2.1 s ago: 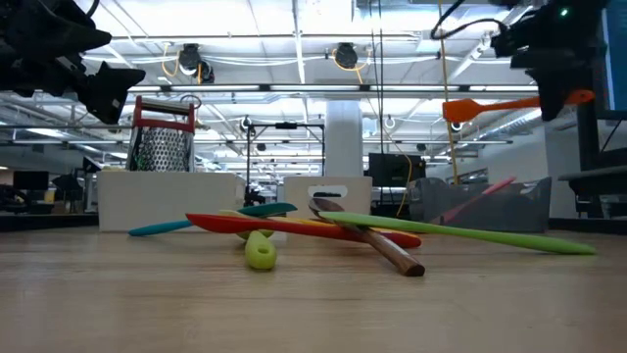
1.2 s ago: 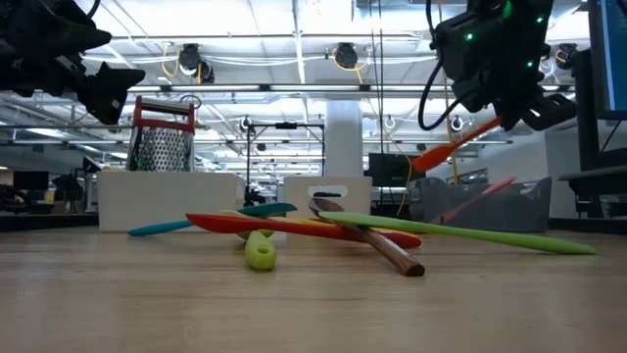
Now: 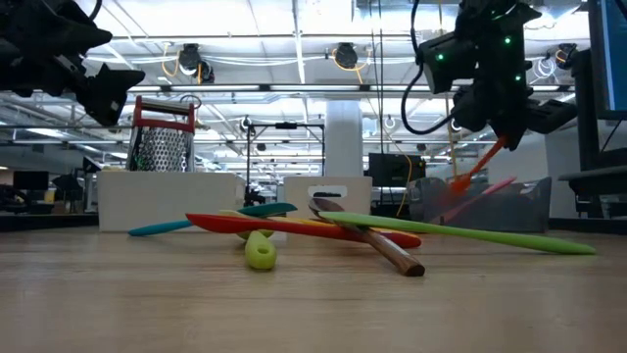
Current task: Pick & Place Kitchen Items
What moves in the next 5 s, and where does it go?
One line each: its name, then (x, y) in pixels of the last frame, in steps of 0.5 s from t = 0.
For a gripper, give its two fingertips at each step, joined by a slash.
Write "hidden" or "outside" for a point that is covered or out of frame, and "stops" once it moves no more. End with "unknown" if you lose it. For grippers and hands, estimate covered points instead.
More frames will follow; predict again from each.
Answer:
orange spatula: (477, 169) (470, 180) (475, 190) (480, 200) (480, 200) (480, 200) (480, 200) (480, 200) (480, 200) (480, 200) hidden
robot's right gripper: (514, 145)/(511, 144) (511, 154)/(505, 152) (514, 154)/(499, 146) (543, 144)/(525, 132) (581, 145)/(574, 141) (524, 110)/(528, 128) outside/(409, 39) (450, 9)/(432, 69) (481, 164)/(459, 192) (465, 229)/(439, 237) (461, 253)/(434, 252)

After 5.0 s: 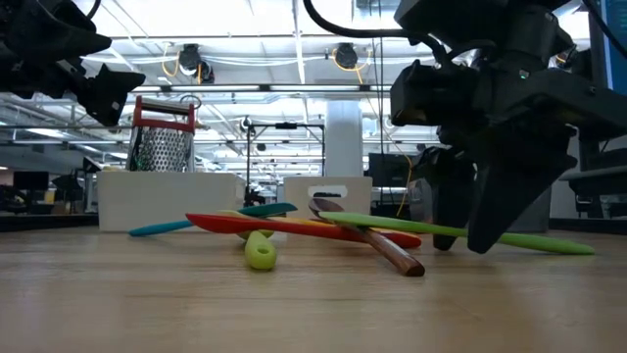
long green spatula: (458, 232) (458, 232) (458, 232) (458, 232) (489, 185) (520, 137) (542, 115) (532, 131) (500, 147) (487, 159) (489, 170)
robot's right gripper: (461, 253)/(434, 252) (447, 253)/(424, 248) (449, 254)/(428, 246) (440, 251)/(438, 250) (441, 198)/(438, 199) (476, 113)/(474, 114) (535, 130)/(534, 129) (530, 139)/(528, 137) (488, 143)/(487, 142) (499, 161)/(497, 160) (494, 168)/(490, 167)

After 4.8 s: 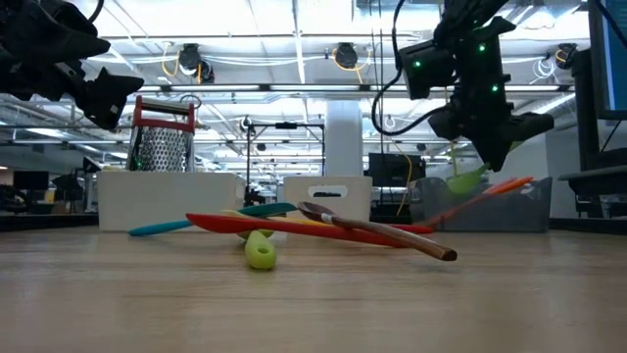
long green spatula: (489, 165) (488, 178) (487, 191) (487, 199) stops
robot's left gripper: (143, 81)/(108, 47) (143, 81)/(108, 47) (143, 81)/(108, 47) (143, 81)/(108, 47) (143, 80)/(109, 44) (145, 60)/(113, 16) (154, 54)/(129, 10) (158, 64)/(139, 23) (153, 96)/(146, 62) (120, 129)/(118, 104) (152, 132)/(141, 119)
robot's right gripper: (499, 166)/(496, 165) (492, 169)/(487, 167) (493, 168)/(487, 164) (495, 150)/(493, 147) (482, 121)/(482, 121) (451, 72)/(451, 72) (460, 17)/(460, 17) (468, 26)/(468, 26) (485, 31)/(485, 31) (494, 46)/(494, 46) (496, 99)/(496, 99)

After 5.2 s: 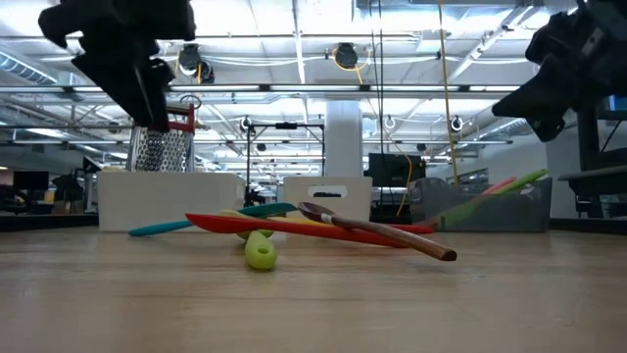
teal spatula: (215, 219) (215, 219) (215, 219) (217, 219) (218, 220) (218, 220) (222, 206) (238, 136) (255, 67) hidden hidden
wooden spoon: (377, 229) (377, 229) (377, 229) (361, 229) (354, 229) (355, 229) (354, 229) (351, 229) stops
lime utensil with thick handle: (258, 245) (258, 245) (258, 245) (246, 245) (239, 245) stops
robot's left gripper: (170, 133)/(153, 126) (212, 152)/(183, 156) (212, 178)/(180, 185) (214, 221)/(183, 236) (215, 214)/(191, 227) (227, 225)/(206, 238) (214, 243)/(206, 247) (206, 216)/(206, 216) (266, 78)/(266, 78) outside outside
robot's right gripper: (492, 110)/(492, 110) (491, 123)/(491, 123) (491, 123)/(491, 123) (491, 122)/(491, 122) (491, 122)/(491, 122) (491, 122)/(491, 122) (491, 122)/(491, 122) (491, 121)/(491, 121) (484, 101)/(484, 101) outside/(464, 0) outside

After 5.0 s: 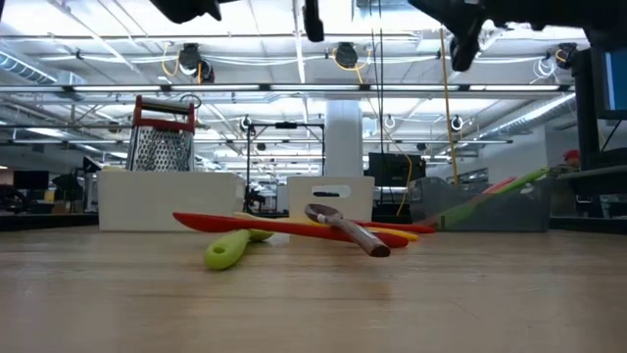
teal spatula: hidden hidden (387, 2) (380, 4) (389, 10) (409, 20) (424, 33) (437, 48) (450, 63) (460, 94) (468, 124)
robot's left gripper: outside outside outside outside (383, 4)/outside (328, 18)/outside (297, 50)/(309, 25) (290, 62)/(304, 41) (300, 50)/(308, 27) (283, 62)/(288, 36) (234, 52)/(235, 22)
robot's right gripper: outside outside/(383, 0) outside/(367, 28) (366, 9)/(366, 14) (366, 19)/(366, 23) (402, 53)/(403, 55) (445, 70)/(447, 69) (488, 65)/(488, 63) (492, 71)/(492, 69) (495, 93)/(495, 90) (511, 110)/(510, 107)

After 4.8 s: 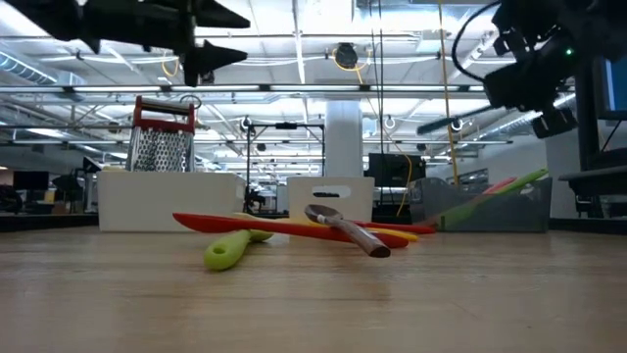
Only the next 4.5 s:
teal spatula: (465, 116) (472, 137) (466, 147) (460, 157) (455, 170) (456, 191) (460, 200) stops
robot's left gripper: (250, 54)/(252, 24) (219, 61)/(221, 31) (218, 65)/(220, 36) (218, 65)/(220, 35) (218, 65)/(220, 35) (218, 65)/(220, 35) (218, 64)/(219, 34) (219, 63)/(218, 28) (228, 55)/(229, 16) (267, 58)/(281, 24)
robot's right gripper: (507, 103)/(506, 101) (509, 115)/(507, 113) (495, 136)/(493, 134) (480, 150)/(477, 147) (481, 150)/(477, 146) (492, 140)/(482, 130) (499, 119)/(494, 108) (501, 111)/(505, 100) (484, 115)/(492, 110) (474, 116)/(481, 113)

